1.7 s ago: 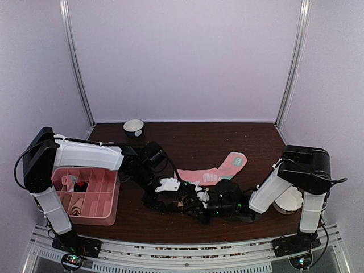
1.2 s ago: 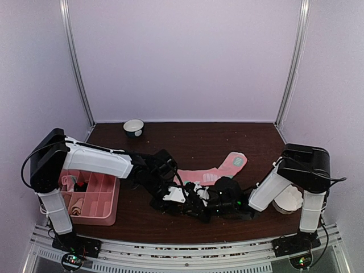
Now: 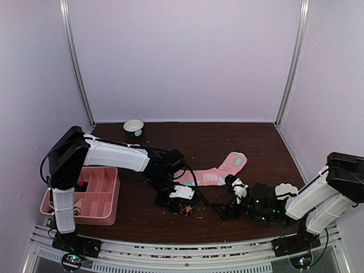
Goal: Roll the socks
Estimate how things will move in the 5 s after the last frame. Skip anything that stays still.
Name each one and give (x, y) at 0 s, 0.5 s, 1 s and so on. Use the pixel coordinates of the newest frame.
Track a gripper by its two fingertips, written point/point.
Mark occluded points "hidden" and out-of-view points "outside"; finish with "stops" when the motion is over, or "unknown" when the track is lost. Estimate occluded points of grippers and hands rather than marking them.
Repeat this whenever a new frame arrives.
brown argyle sock: (183, 207) (181, 208) (180, 209) (180, 209) (180, 209) (175, 206) (176, 205) (178, 204) stops
robot's left gripper: (176, 210)/(175, 212) (174, 214)/(174, 215) (170, 217)/(169, 218) (169, 217)/(169, 218) (169, 217)/(168, 218) (165, 200)/(162, 214) (152, 158)/(156, 180) (167, 193)/(162, 206) (172, 208)/(168, 216) (174, 205)/(170, 214) (175, 199)/(170, 211)
robot's right gripper: (211, 204)/(226, 190) (219, 201)/(234, 190) (184, 224)/(189, 210) (180, 224)/(182, 213) (175, 222)/(176, 214) (176, 216)/(177, 213) (179, 215)/(180, 212) (179, 213)/(180, 211) stops

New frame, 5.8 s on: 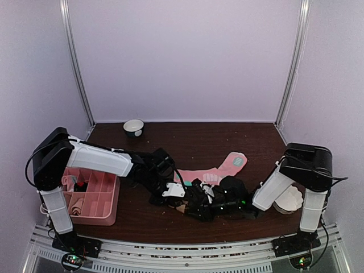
robot's left gripper: (175, 204)/(175, 204) (174, 207)/(174, 208) (173, 210)/(172, 210) (174, 210)/(174, 211) (175, 209)/(175, 209) (175, 209)/(175, 209) (175, 210)/(175, 210) (175, 210)/(174, 211) (166, 196)/(158, 213) (167, 193)/(161, 209) (174, 199)/(170, 210)
robot's right gripper: (186, 212)/(190, 208) (194, 207)/(197, 203) (180, 200)/(181, 199) (187, 197)/(189, 196) (205, 208)/(215, 198) (204, 208)/(219, 191) (179, 217)/(182, 205) (180, 215)/(181, 206) (179, 211)/(180, 207) (179, 208)/(180, 206) (177, 207)/(178, 206)

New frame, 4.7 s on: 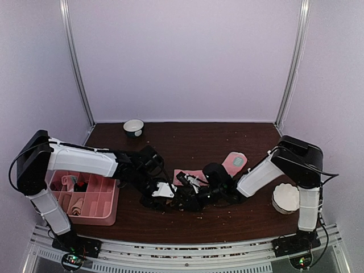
brown argyle sock: (177, 203) (178, 202) (179, 202) (178, 202) (176, 204) (172, 206) (168, 206) (165, 206) (162, 199) (158, 188) (150, 182)
robot's left gripper: (171, 198)/(166, 211) (174, 198)/(170, 208) (177, 202)/(176, 204) (176, 202)/(175, 204) (173, 204)/(172, 205) (170, 205)/(169, 206) (168, 205)/(167, 206) (165, 206)/(164, 207) (167, 175)/(155, 194) (156, 163)/(147, 188) (154, 157)/(144, 188)
robot's right gripper: (177, 207)/(178, 206) (176, 207)/(178, 206) (187, 202)/(199, 193) (218, 188)/(236, 183) (196, 208)/(207, 193) (176, 210)/(185, 191) (172, 210)/(179, 196) (171, 204)/(172, 202) (173, 196)/(174, 194) (165, 183)/(166, 182) (158, 179)/(159, 179)

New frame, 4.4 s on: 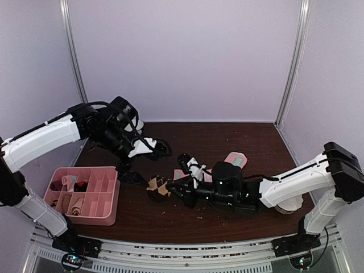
brown argyle sock: (159, 188) (151, 183) (148, 180) (144, 171) (142, 165) (145, 164) (150, 165) (149, 173) (145, 176) stops
robot's left gripper: (157, 160)/(148, 186) (154, 158)/(144, 189) (153, 160)/(145, 181) (146, 152)/(139, 172) (143, 157)/(140, 166) (142, 162)/(141, 164) (147, 163)/(146, 165) (147, 177)/(146, 179) (146, 178)/(145, 180) (147, 172)/(139, 181) (143, 172)/(139, 176)
robot's right gripper: (168, 186)/(169, 184) (158, 179)/(159, 178) (154, 177)/(154, 177) (148, 168)/(148, 169) (147, 164)/(146, 166) (148, 164)/(147, 168) (165, 174)/(177, 165) (154, 190)/(166, 171) (146, 182)/(151, 174) (147, 177)/(148, 175) (149, 177)/(150, 175)

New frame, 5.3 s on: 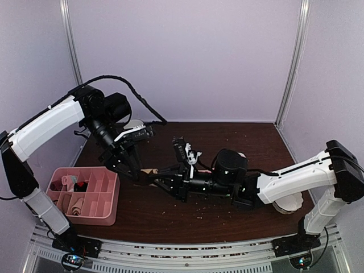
brown argyle sock: (146, 177) (144, 176) (134, 175) (103, 173) (93, 180) (94, 182) stops
pink sock with teal patches: (216, 173) (216, 173) (216, 173) (216, 173) (216, 173) (216, 173) (216, 173) (216, 173) (216, 173) (215, 174) (217, 184)
robot's left gripper: (143, 174)/(137, 179) (142, 176)/(138, 181) (132, 176)/(132, 177) (95, 176)/(96, 177) (85, 180)/(86, 180) (89, 181)/(90, 182) (87, 167)/(98, 182) (70, 136)/(85, 153) (97, 137)/(108, 151) (106, 151)/(114, 167) (119, 163)/(123, 180)
robot's right gripper: (150, 176)/(151, 174) (149, 175)/(151, 173) (146, 179)/(154, 170) (164, 173)/(185, 162) (169, 176)/(190, 165) (173, 178)/(194, 168) (175, 177)/(196, 167) (181, 177)/(205, 168) (168, 183)/(185, 174) (174, 183)/(180, 181) (189, 206)/(189, 206)

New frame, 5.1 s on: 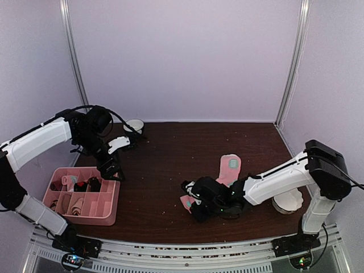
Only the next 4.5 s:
pink sock with teal patches: (217, 185) (221, 190) (210, 189) (186, 189) (181, 190) (178, 191) (174, 186) (172, 182) stops
robot's left gripper: (120, 163)/(124, 180) (123, 165)/(126, 182) (120, 165)/(124, 183) (116, 167)/(120, 186) (117, 167)/(121, 186) (120, 163)/(124, 182) (99, 143)/(110, 164) (118, 165)/(121, 188) (150, 199)/(144, 215) (160, 207)/(156, 216)
robot's right gripper: (192, 210)/(192, 210) (214, 177)/(224, 175) (224, 186)/(231, 184) (181, 184)/(187, 182) (180, 182)/(188, 179) (177, 200)/(183, 196) (165, 200)/(171, 199) (166, 189)/(175, 185) (201, 189)/(223, 179) (207, 200)/(222, 193)

